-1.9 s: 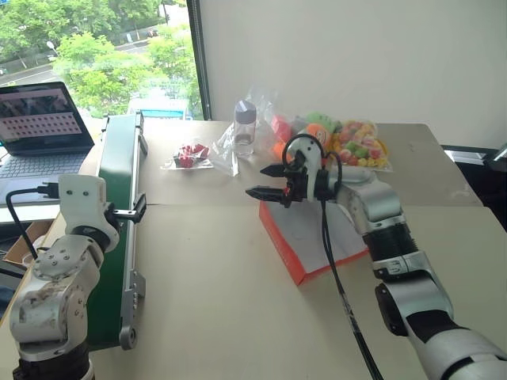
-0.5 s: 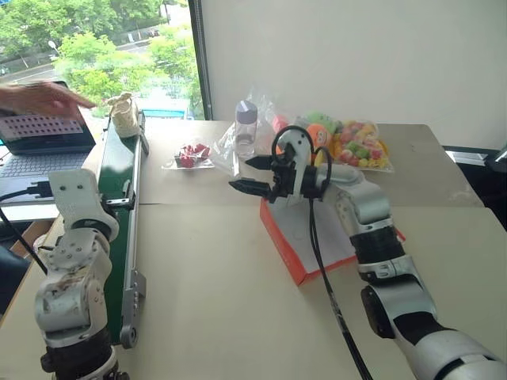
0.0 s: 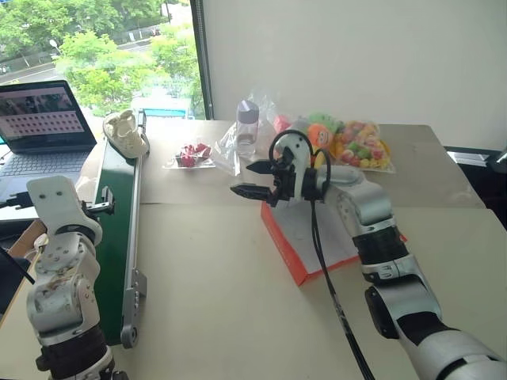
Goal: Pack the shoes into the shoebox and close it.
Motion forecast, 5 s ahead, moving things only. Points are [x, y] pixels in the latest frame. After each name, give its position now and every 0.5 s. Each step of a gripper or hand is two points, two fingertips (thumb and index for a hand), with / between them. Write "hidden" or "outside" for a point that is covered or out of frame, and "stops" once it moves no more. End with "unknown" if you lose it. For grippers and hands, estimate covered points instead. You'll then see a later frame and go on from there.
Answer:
cream shoe with bow: [125, 135] [117, 161] [116, 186] [113, 190] [111, 194] [141, 135] [211, 101] [246, 108] [261, 110] [297, 141] [320, 202]
left gripper: [63, 192]/[107, 187] [90, 203]/[135, 195] [98, 204]/[143, 195] [92, 208]/[133, 198] [87, 210]/[122, 201] [115, 149]/[134, 143] [181, 114]/[191, 109] [216, 121]/[226, 119] [222, 130]/[243, 133] [227, 167]/[246, 179] [235, 182]/[251, 195]
right gripper: [231, 188]/[246, 167] [234, 187]/[250, 165] [236, 185]/[253, 164] [238, 186]/[255, 164] [240, 186]/[257, 165] [238, 137]/[248, 134] [245, 95]/[253, 115] [253, 87]/[258, 101] [265, 89]/[267, 98] [295, 123]/[298, 127] [312, 188]/[316, 186]

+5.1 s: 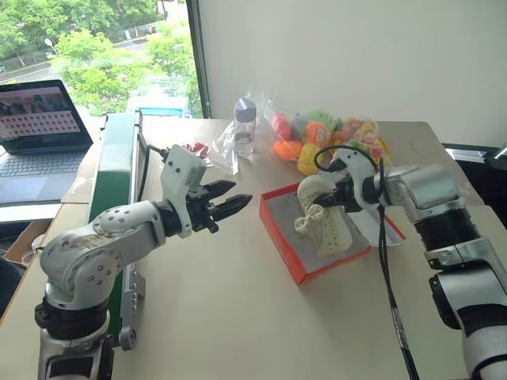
cream shoe with bow: [323, 215] [322, 223] [314, 224] stops
cream shoe with bow: hidden hidden [11, 76] [98, 110] [113, 133] [107, 156] [105, 175] [103, 182] [109, 175] [133, 157] [156, 138]
left gripper: [236, 184]/[253, 196] [235, 184]/[252, 196] [234, 186]/[251, 198] [149, 167]/[186, 172] [95, 173]/[141, 174] [66, 188]/[110, 186] [70, 186]/[109, 186] [82, 187]/[110, 187] [99, 180]/[116, 179] [124, 162]/[139, 160] [149, 144]/[161, 141]
right gripper: [314, 202]/[319, 199] [307, 208]/[312, 199] [292, 200]/[305, 187] [249, 155]/[267, 138] [222, 158]/[241, 140] [207, 170]/[225, 153] [211, 173]/[231, 156] [216, 176]/[236, 158] [219, 166]/[237, 152] [225, 139]/[239, 136] [231, 113]/[240, 120]
human hand on the left: outside outside [2, 70]/[8, 47] [7, 84]/[27, 69] outside outside outside outside outside outside outside

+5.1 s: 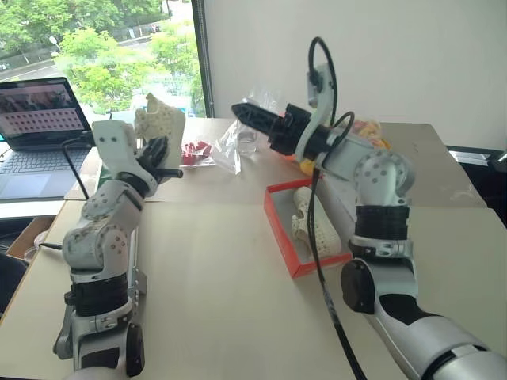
cream shoe with bow: [314, 224] [314, 224] [314, 224] [314, 224] [314, 224] [314, 224] [314, 224] [314, 224] [314, 224] [318, 222] [324, 216]
cream shoe with bow: [161, 135] [231, 110] [245, 108] [256, 110] [256, 108] [263, 108] [269, 108] [301, 160] [300, 211] [296, 220] [299, 219]
left gripper: [154, 140]/[166, 137] [221, 115]/[232, 115] [246, 116]/[256, 116] [252, 118]/[261, 119] [251, 116]/[261, 118] [236, 124]/[253, 131] [221, 132]/[244, 145] [224, 163]/[241, 185] [228, 171]/[244, 194] [226, 170]/[242, 193] [223, 171]/[241, 194]
right gripper: [232, 108]/[240, 116] [256, 102]/[271, 124] [260, 100]/[273, 124] [258, 90]/[269, 112] [258, 91]/[268, 109] [268, 97]/[274, 110] [278, 103]/[281, 111] [305, 149]/[310, 150] [303, 199]/[308, 197] [298, 209]/[304, 206] [301, 211]/[307, 208]

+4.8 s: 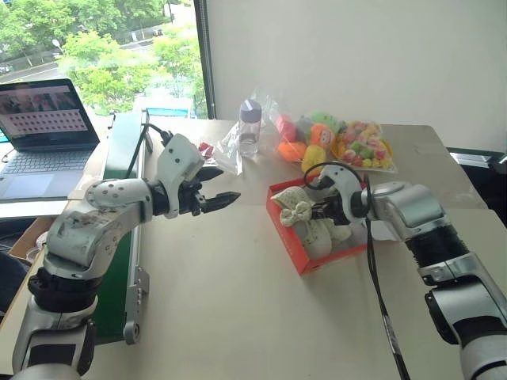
cream shoe with bow: [326, 217] [319, 215] [312, 215] [316, 218] [319, 217] [319, 217] [319, 218] [319, 218] [318, 217] [316, 216] [314, 215]
cream shoe with bow: [302, 222] [292, 213] [281, 208] [291, 221] [300, 225] [300, 226] [301, 226] [301, 226] [300, 226] [298, 225] [297, 223]
red shoebox with hinged lid: [330, 220] [321, 219] [313, 220] [319, 218] [323, 217] [323, 218] [323, 218] [323, 218] [322, 218] [320, 217] [318, 216]
left gripper: [223, 171]/[241, 194] [223, 171]/[240, 194] [223, 172]/[240, 194] [222, 171]/[240, 193] [222, 170]/[240, 193] [222, 170]/[240, 193] [222, 171]/[240, 193] [221, 176]/[238, 199] [223, 180]/[239, 203] stops
right gripper: [303, 213]/[309, 208] [296, 207]/[302, 208] [287, 205]/[293, 210] [291, 223]/[297, 220] [297, 229]/[302, 223] [300, 224]/[308, 215] [313, 198]/[332, 185] [293, 216]/[302, 210] [287, 224]/[292, 220] [285, 221]/[290, 217] [282, 224]/[287, 220]

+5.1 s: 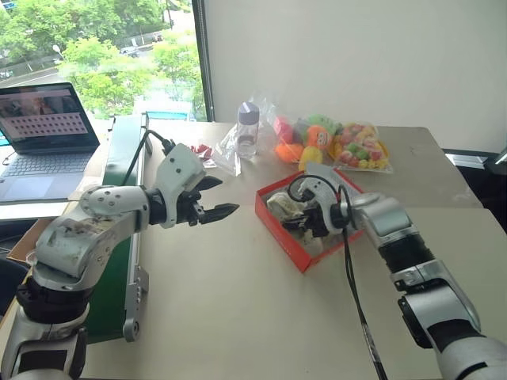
cream shoe with bow: [296, 223] [296, 223] [299, 224] [298, 224] [297, 225] [292, 226] [295, 233] [302, 231] [308, 234] [303, 230] [301, 230]
red shoebox with hinged lid: [318, 216] [318, 216] [320, 217] [319, 217] [319, 217] [315, 218] [318, 223] [324, 220] [330, 221] [324, 219] [329, 212]
left gripper: [223, 182]/[239, 206] [223, 181]/[239, 204] [225, 180]/[242, 203] [230, 179]/[246, 203] [223, 181]/[239, 204] [217, 183]/[234, 206] [219, 180]/[236, 203] [231, 180]/[246, 204] [260, 192]/[266, 219] [254, 191]/[261, 218] [247, 189]/[256, 216]
right gripper: [282, 224]/[287, 221] [285, 227]/[290, 223] [313, 207]/[317, 204] [289, 181]/[294, 178] [280, 194]/[284, 191] [267, 202]/[272, 199] [265, 212]/[270, 209] [300, 179]/[305, 177] [385, 199]/[390, 199] [385, 254]/[389, 254] [377, 234]/[381, 233]

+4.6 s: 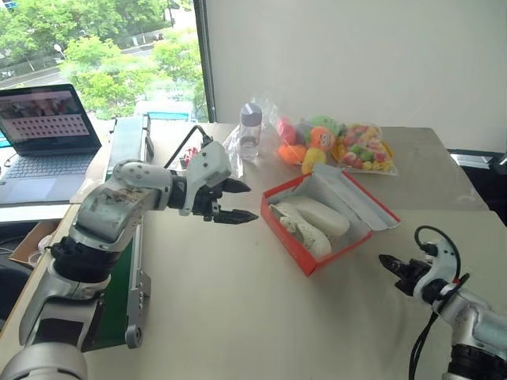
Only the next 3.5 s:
red shoebox with hinged lid: [324, 219] [331, 210] [337, 200] [327, 208] [316, 219] [312, 225] [315, 225] [317, 225]
left gripper: [251, 189]/[259, 217] [246, 188]/[255, 216] [241, 188]/[250, 215] [236, 187]/[247, 213] [230, 186]/[243, 211] [226, 184]/[240, 209] [226, 188]/[240, 213] [228, 192]/[241, 218]
right gripper: [379, 256]/[383, 256] [377, 229]/[381, 227] [375, 201]/[379, 199] [341, 203]/[345, 201] [294, 212]/[298, 210] [273, 219]/[277, 217] [287, 213]/[291, 210] [306, 205]/[310, 202]

